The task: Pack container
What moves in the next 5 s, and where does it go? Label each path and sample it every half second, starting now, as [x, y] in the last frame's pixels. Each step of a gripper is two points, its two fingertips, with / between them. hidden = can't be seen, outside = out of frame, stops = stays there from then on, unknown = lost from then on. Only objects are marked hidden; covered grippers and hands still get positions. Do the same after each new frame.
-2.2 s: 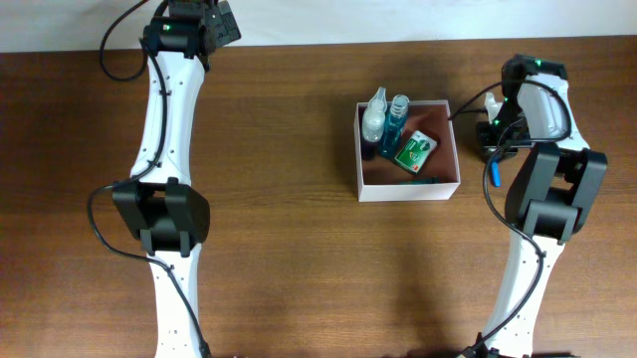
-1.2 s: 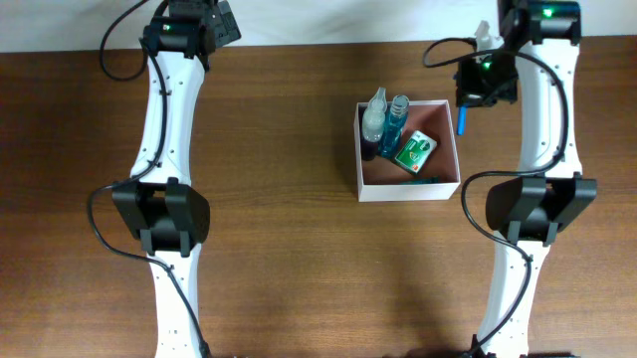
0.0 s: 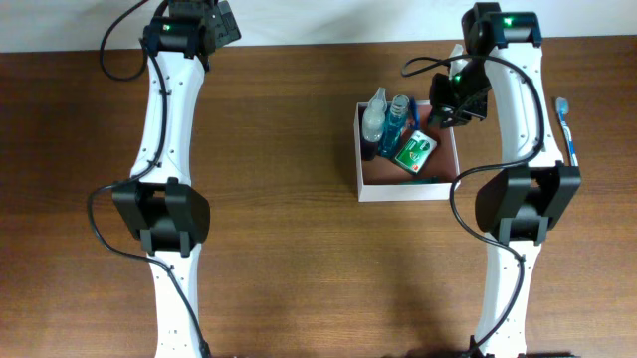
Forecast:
blue disposable razor: [415, 113] [433, 148] [439, 153] stops
blue and white toothbrush: [567, 135] [567, 135] [567, 135] [567, 135] [567, 135] [568, 135] [570, 131] [572, 127] [558, 79] [501, 85] [456, 121]
robot's right gripper: [430, 124]/[437, 126] [487, 114]/[516, 131] [562, 110]/[600, 135] [559, 111]/[603, 120] [547, 138]/[590, 144] [546, 148]/[577, 153] [562, 149]/[565, 149] [565, 143]/[565, 143] [553, 90]/[553, 90] [502, 100]/[502, 100] [446, 134]/[446, 134]

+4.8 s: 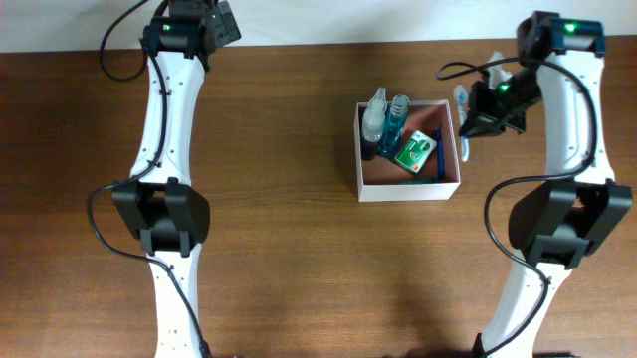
blue and white toothbrush: [463, 122] [445, 118] [427, 129] [424, 133] [415, 141] [400, 152] stops
robot's right gripper: [461, 134]/[461, 134] [443, 131]/[443, 131] [425, 131]/[425, 131] [424, 134]/[424, 134] [420, 131]/[429, 137] [436, 135]/[452, 146] [496, 112]/[523, 128] [548, 135]/[620, 154] [584, 216]/outside [584, 239]/outside [588, 319]/outside

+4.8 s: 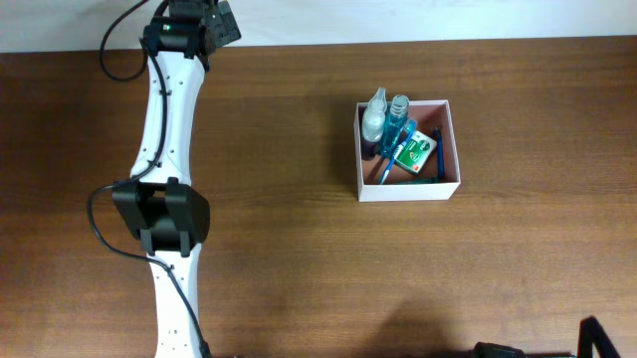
robot's right gripper: [588, 305]/outside [585, 309]/outside [534, 234]/[616, 235] [485, 220]/[550, 216] [474, 223]/[536, 219] [469, 213]/[528, 210] [463, 208]/[520, 204] [454, 212]/[509, 207] [446, 220]/[498, 216] stops

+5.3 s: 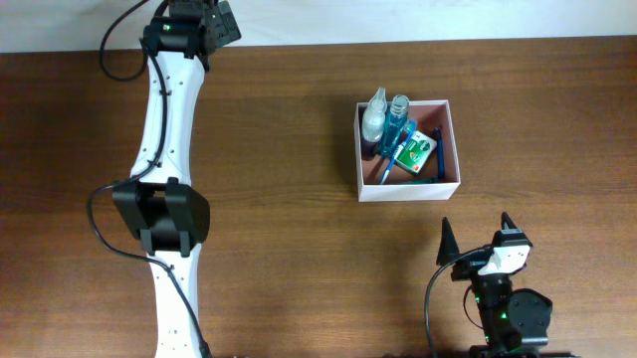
robot's left gripper: [176, 40]/[221, 24] [176, 41]/[221, 25] [173, 61]/[218, 46] [125, 76]/[180, 54] [109, 149]/[180, 143] [124, 169]/[193, 168] [136, 197]/[202, 200] [160, 205]/[223, 217] [155, 214]/[215, 219] [161, 228]/[215, 229] [161, 228]/[215, 229]

